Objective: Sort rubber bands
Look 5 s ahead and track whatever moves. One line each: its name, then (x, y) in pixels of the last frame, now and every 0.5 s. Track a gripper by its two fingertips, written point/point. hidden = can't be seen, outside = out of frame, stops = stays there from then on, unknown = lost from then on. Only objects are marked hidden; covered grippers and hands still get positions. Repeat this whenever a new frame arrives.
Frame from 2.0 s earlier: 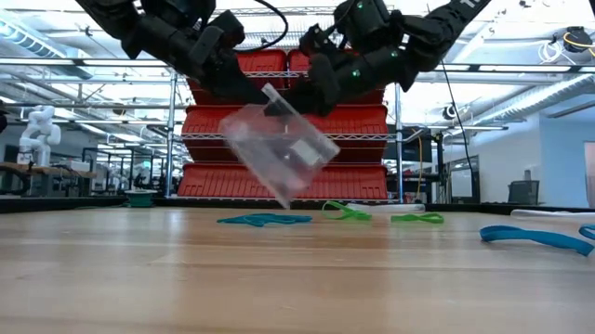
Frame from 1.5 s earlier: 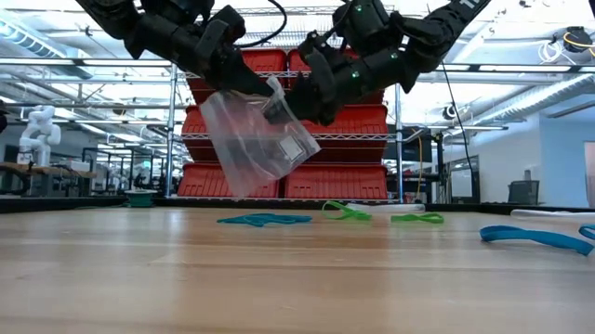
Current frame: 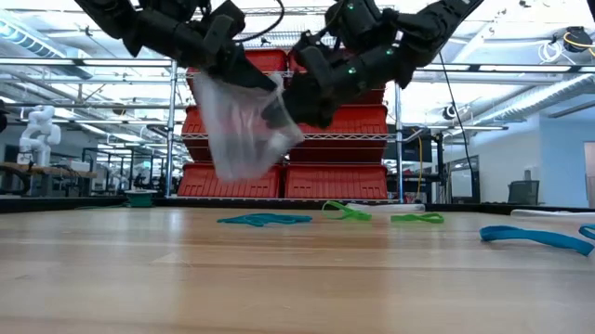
clear zip bag: (246, 125) (277, 126) (285, 137) stops
blue rubber band: (589, 232) (589, 232) (589, 232) (589, 232) (589, 232) (589, 233) (584, 232) (568, 209) (454, 126) (342, 76) (311, 90)
blue rubber band: hidden hidden hidden hidden hidden hidden hidden (593, 236) (568, 237) (562, 238) (562, 238)
robot's right gripper: (261, 114)/(266, 123) (284, 85)/(287, 95) (301, 52)/(302, 65) (384, 68)/(382, 82) (502, 128)/(493, 147) outside/(559, 213) (586, 244)/(554, 243) (549, 212)/(549, 212) (444, 99)/(444, 99) (332, 39)/(332, 39) (311, 66)/(311, 66)

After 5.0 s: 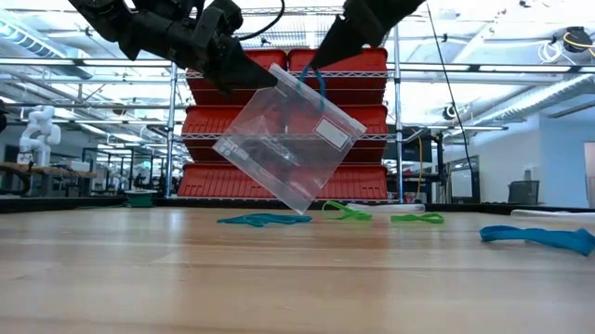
clear zip bag: (289, 138) (289, 137) (304, 116) (304, 105) (304, 97) (305, 92) (306, 86) (311, 83) (317, 88) (314, 89) (319, 91)
blue rubber band: (311, 90) (301, 104) (323, 101) (321, 90) (321, 83) (321, 79) (322, 75) (323, 73) (329, 86) (324, 106) (326, 112)
robot's left gripper: (276, 83)/(276, 83) (276, 82)/(276, 82) (281, 63)/(281, 63) (275, 52)/(275, 52) (275, 48)/(275, 48) (275, 48)/(275, 48) (275, 44)/(275, 44) (283, 50)/(283, 50) stops
robot's right gripper: (311, 66)/(311, 66) (303, 76)/(304, 77) (310, 46)/(313, 50) (375, 43)/(374, 50) (362, 86)/(363, 91) (350, 63)/(350, 63) (345, 58)/(345, 58) (338, 63)/(338, 63) (362, 51)/(362, 51) (343, 60)/(343, 60) (362, 57)/(363, 62)

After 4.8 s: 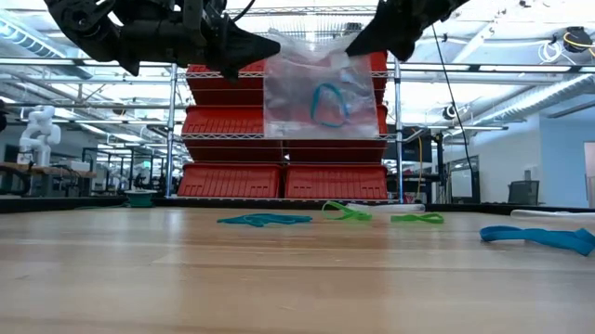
clear zip bag: (320, 87) (317, 96) (314, 104) (314, 104) (314, 104) (314, 105) (313, 106) (312, 108) (310, 109) (309, 108) (311, 102)
blue rubber band: (329, 106) (320, 121) (313, 134) (312, 134) (310, 136) (309, 137) (308, 138) (305, 140) (302, 143) (302, 140) (304, 133)
blue rubber band: (562, 238) (562, 238) (562, 238) (558, 236) (526, 212) (430, 127) (335, 42) (318, 38) (321, 47) (322, 44) (323, 40)
robot's left gripper: (281, 49)/(281, 49) (280, 53)/(280, 53) (280, 55)/(280, 55) (280, 56)/(280, 56) (280, 56)/(280, 56) (280, 57)/(280, 57) (280, 58)/(280, 58) (280, 59)/(280, 59) (280, 59)/(280, 59) (280, 61)/(280, 61) (281, 52)/(281, 52)
robot's right gripper: (346, 52)/(347, 55) (411, 56)/(407, 67) (535, 160)/(514, 179) (561, 256)/(537, 254) (515, 208)/(515, 208) (375, 69)/(375, 69) (316, 13)/(316, 13) (314, 26)/(314, 26) (318, 43)/(318, 43) (319, 27)/(319, 27) (319, 24)/(319, 24)

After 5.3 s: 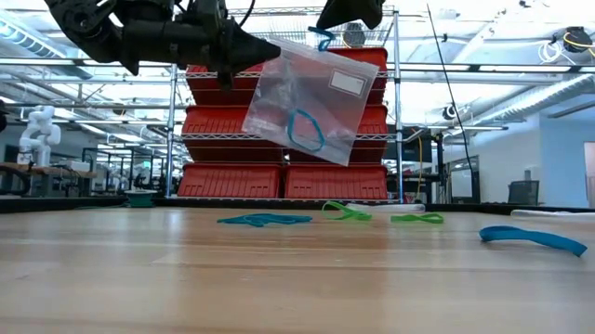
clear zip bag: (311, 100) (301, 106) (300, 108) (301, 108) (298, 111) (288, 139) (271, 152) (276, 150) (274, 151) (268, 152) (269, 152)
blue rubber band: (306, 131) (299, 133) (297, 134) (296, 134) (292, 138) (280, 164) (270, 184) (268, 182) (266, 182) (262, 183) (259, 183)
blue rubber band: (323, 39) (314, 56) (320, 52) (330, 42) (331, 51) (347, 54) (363, 70) (309, 103) (294, 106) (291, 114) (298, 110)
robot's left gripper: (281, 52)/(281, 52) (281, 53)/(281, 53) (281, 56)/(281, 56) (279, 62)/(279, 62) (279, 57)/(279, 57) (277, 79)/(277, 79) (257, 106)/(257, 106) (266, 95)/(266, 95) (264, 100)/(264, 100) stops
robot's right gripper: (319, 25)/(319, 25) (310, 54)/(310, 54) (329, 12)/(329, 12) (336, 27)/(336, 27) (330, 36)/(330, 36) (331, 40)/(331, 40) (360, 65)/(360, 65) (297, 100)/(297, 100) (284, 72)/(284, 72) (286, 97)/(286, 97) (286, 97)/(286, 97)

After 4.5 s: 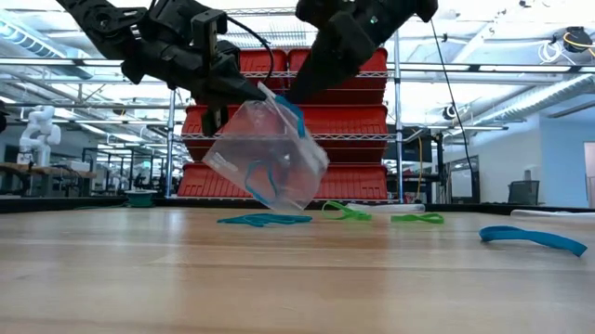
clear zip bag: (268, 152) (269, 152) (270, 151) (268, 145) (265, 138) (262, 131) (267, 98) (266, 76) (267, 70) (275, 72) (290, 79)
blue rubber band: (262, 183) (259, 183) (256, 183) (252, 173) (248, 162) (244, 151) (256, 121) (258, 98) (262, 92) (272, 98) (293, 111)
blue rubber band: (291, 114) (297, 110) (304, 106) (305, 108) (306, 110) (308, 112) (307, 75) (304, 48) (305, 41) (303, 42) (302, 46)
robot's left gripper: (264, 99)/(264, 99) (264, 99)/(264, 99) (264, 97)/(264, 97) (263, 89)/(263, 89) (267, 90)/(267, 90) (270, 72)/(270, 72) (262, 34)/(262, 34) (259, 16)/(259, 16) (257, 13)/(257, 13) (258, 12)/(258, 12) (257, 34)/(257, 34)
robot's right gripper: (286, 97)/(286, 97) (285, 95)/(285, 95) (288, 104)/(288, 104) (277, 111)/(277, 111) (305, 70)/(305, 76) (377, 110)/(373, 117) (364, 86)/(363, 99) (347, 47)/(346, 65) (343, 65)/(343, 87) (318, 67)/(319, 80) (327, 47)/(327, 48)

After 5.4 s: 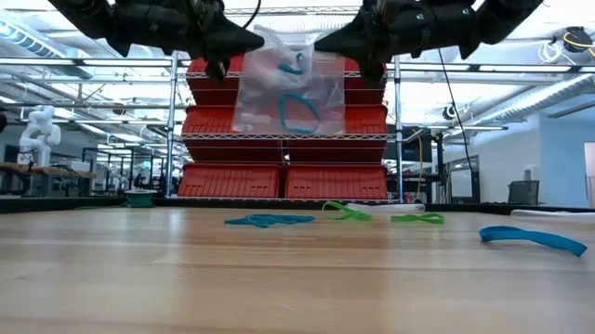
clear zip bag: (290, 83) (286, 80) (285, 96) (285, 96) (285, 96) (285, 96) (285, 96) (284, 104) stops
blue rubber band: (299, 112) (284, 111) (280, 128) (281, 128) (281, 129) (281, 128) (281, 129) (279, 137) stops
blue rubber band: (292, 64) (300, 58) (297, 78) (297, 81) (297, 87) (297, 100) (297, 110) (295, 126) (295, 131) stops
blue rubber band: (533, 240) (533, 240) (533, 240) (533, 240) (533, 240) (529, 235) (469, 197) (341, 67) (319, 43) (306, 44) (301, 37)
robot's left gripper: (262, 42)/(262, 42) (266, 27)/(266, 27) (262, 47)/(262, 47) (261, 45)/(261, 45) (261, 46)/(261, 46) (261, 44)/(261, 44) (261, 44)/(261, 44) (261, 53)/(261, 53) stops
robot's right gripper: (314, 46)/(314, 46) (318, 58)/(318, 65) (359, 44)/(357, 57) (471, 142)/(463, 158) (511, 213)/(502, 234) (502, 262)/(498, 256) (458, 216)/(458, 215) (336, 66)/(336, 66) (304, 31)/(304, 31) (295, 33)/(295, 33) (296, 25)/(296, 25)

